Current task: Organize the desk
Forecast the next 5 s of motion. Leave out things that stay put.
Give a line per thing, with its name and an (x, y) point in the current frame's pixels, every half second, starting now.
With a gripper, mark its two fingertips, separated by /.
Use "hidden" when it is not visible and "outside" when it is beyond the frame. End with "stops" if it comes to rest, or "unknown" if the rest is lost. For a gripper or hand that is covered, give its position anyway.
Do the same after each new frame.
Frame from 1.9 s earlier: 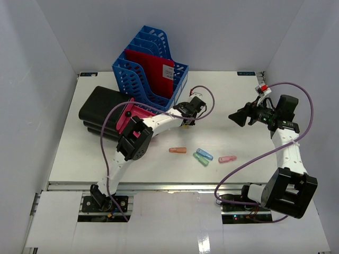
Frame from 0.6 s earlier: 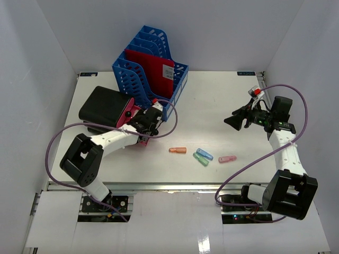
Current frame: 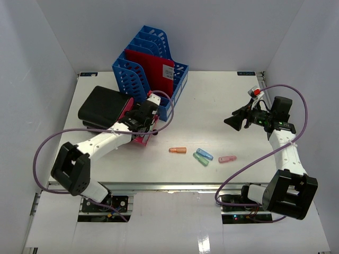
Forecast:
pink middle drawer: (137, 123) (137, 123) (136, 123) (133, 120) (127, 118) (122, 115) (117, 113) stops
robot's left gripper: (132, 116)/(142, 121) (153, 130)/(158, 131) (168, 140)/(169, 140) (151, 131)/(160, 137) (139, 126)/(149, 131) (135, 123)/(146, 128) (130, 116)/(143, 119) (138, 124)/(147, 126) (129, 131)/(136, 133) (128, 126)/(137, 127) (128, 127)/(134, 127)

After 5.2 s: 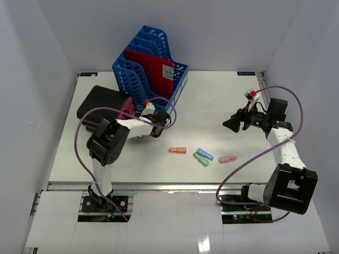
pink bottom drawer: (117, 118) (121, 120) (132, 126) stops
robot's left gripper: (128, 127)/(133, 127) (132, 128)/(136, 129) (144, 134)/(149, 134) (149, 133)/(151, 133) (154, 135)/(166, 136) (144, 136)/(160, 137) (129, 138)/(143, 140) (127, 140)/(139, 142) (129, 139)/(137, 145) (124, 139)/(130, 147) (139, 142)/(147, 148)
robot's right gripper: (223, 123)/(231, 117) (223, 123)/(231, 117) (223, 123)/(231, 117) (223, 123)/(231, 117) (222, 125)/(230, 118) (189, 157)/(189, 141) (177, 157)/(178, 141) (179, 153)/(179, 149) (150, 132)/(149, 127) (139, 124)/(136, 119) (144, 129)/(140, 114)

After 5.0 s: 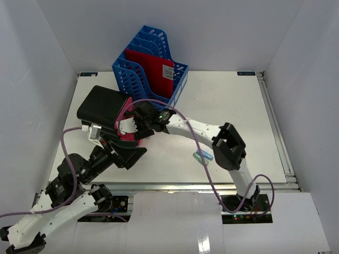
green correction tape: (201, 159) (201, 159) (201, 159) (201, 159) (200, 159) (195, 160) (182, 159) (165, 156) hidden hidden hidden
robot's left gripper: (139, 142)/(147, 148) (175, 152)/(183, 151) (200, 160)/(209, 158) (199, 163)/(206, 160) (198, 163)/(207, 159) (192, 162)/(199, 160) (181, 160)/(186, 159) (150, 149)/(155, 149) (133, 126)/(137, 127) (128, 121)/(138, 124) (140, 129)/(156, 131)
robot's right gripper: (144, 129)/(140, 114) (205, 127)/(213, 115) (218, 131)/(228, 121) (220, 129)/(230, 119) (220, 129)/(230, 119) (220, 128)/(231, 118) (220, 130)/(231, 120) (220, 131)/(230, 121) (220, 131)/(230, 121) (219, 132)/(229, 122) (203, 154)/(208, 138)

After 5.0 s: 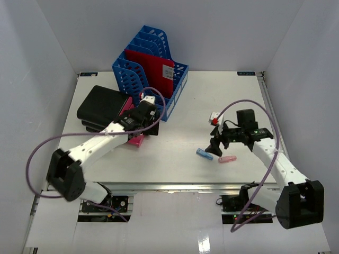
blue correction tape: (205, 154) (205, 154) hidden (197, 151) hidden hidden hidden (133, 132) stops
robot's left gripper: (139, 128)/(154, 130) (141, 139)/(155, 142) (139, 141)/(151, 144) (137, 141)/(147, 145) (119, 140)/(125, 148) (118, 140)/(124, 149) (127, 141)/(133, 149) (142, 143)/(149, 149) (143, 144)/(149, 151) stops
robot's right gripper: (205, 150)/(210, 135) (202, 162)/(208, 148) (204, 157)/(207, 151) (191, 150)/(192, 145) (148, 128)/(146, 123) (140, 130)/(134, 121) (166, 133)/(159, 116) (225, 163)/(220, 146) (228, 168)/(224, 154) (226, 162)/(225, 157) (210, 156)/(209, 151)

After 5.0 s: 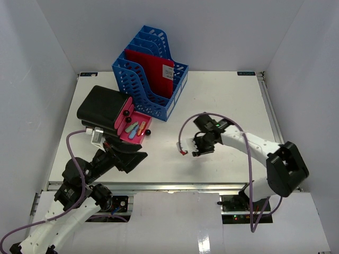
pink bottom drawer: (134, 126) (134, 126) (134, 126) (134, 126) (134, 126) (134, 126) (129, 124) (121, 120) stops
robot's left gripper: (142, 145)/(147, 152) (135, 144)/(139, 154) (134, 145)/(139, 153) (148, 144)/(153, 150) (168, 142)/(175, 143) (152, 138)/(160, 142) (138, 132)/(151, 137) (131, 128)/(144, 133) (142, 124)/(155, 127) (139, 130)/(150, 134) (134, 125)/(146, 129)
robot's right gripper: (202, 153)/(200, 148) (146, 125)/(144, 121) (141, 126)/(135, 113) (165, 115)/(166, 104) (211, 130)/(215, 122) (214, 129)/(219, 122) stops

